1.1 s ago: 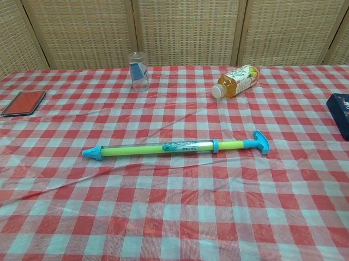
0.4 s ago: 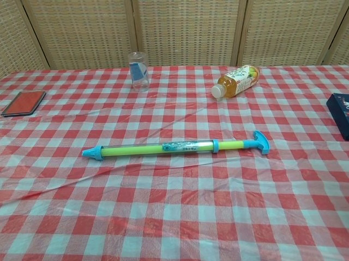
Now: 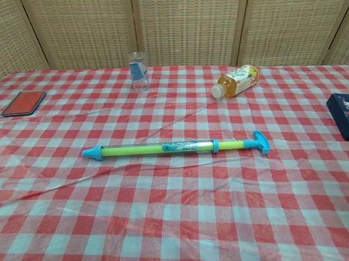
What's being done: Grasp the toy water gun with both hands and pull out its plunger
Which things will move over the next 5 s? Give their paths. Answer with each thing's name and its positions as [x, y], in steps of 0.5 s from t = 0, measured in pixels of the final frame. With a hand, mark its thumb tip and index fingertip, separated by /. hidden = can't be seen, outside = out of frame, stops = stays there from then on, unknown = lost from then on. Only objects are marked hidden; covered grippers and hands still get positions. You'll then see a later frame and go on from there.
green and blue toy water gun: [176, 147] [176, 147] [176, 147] [176, 147] [177, 148] [178, 149] [165, 109] [161, 102] [169, 98] [175, 95] [177, 95]
left robot hand: outside outside outside outside outside outside [0, 101]/[5, 53] [62, 102]/[84, 57] [94, 111]/[109, 82] [106, 111]/[117, 89] [108, 107]/[114, 91]
right robot hand: outside [312, 150]/[299, 120] [252, 150]/[246, 133] [242, 148]/[236, 136] [246, 153]/[242, 141] [250, 150]/[249, 141] [242, 114]/[242, 104] [237, 108]/[237, 97] [242, 105]/[241, 94] [248, 103]/[248, 92] [252, 104]/[252, 93]

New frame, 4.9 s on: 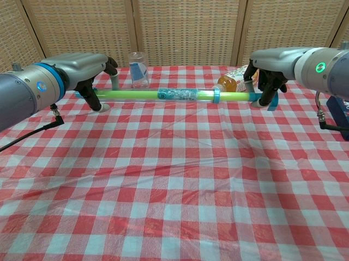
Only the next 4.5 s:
green and blue toy water gun: [177, 95] [177, 95] [180, 97] [181, 99] [181, 98] [175, 94] [171, 88] [176, 88] [192, 124] [190, 129]
left robot hand: [109, 107]/[116, 91] [105, 105]/[108, 91] [101, 108]/[104, 93] [101, 110]/[105, 95] [97, 109]/[100, 94] [67, 108]/[71, 95] [45, 103]/[50, 90] [41, 107]/[47, 94] [45, 121]/[67, 71] [40, 122]/[62, 68]
right robot hand: [252, 104]/[251, 93] [253, 105]/[252, 93] [255, 105]/[254, 94] [256, 105]/[256, 94] [261, 104]/[261, 93] [281, 96]/[283, 85] [294, 89]/[296, 77] [308, 86]/[311, 74] [323, 94]/[310, 56] [326, 90]/[311, 35]

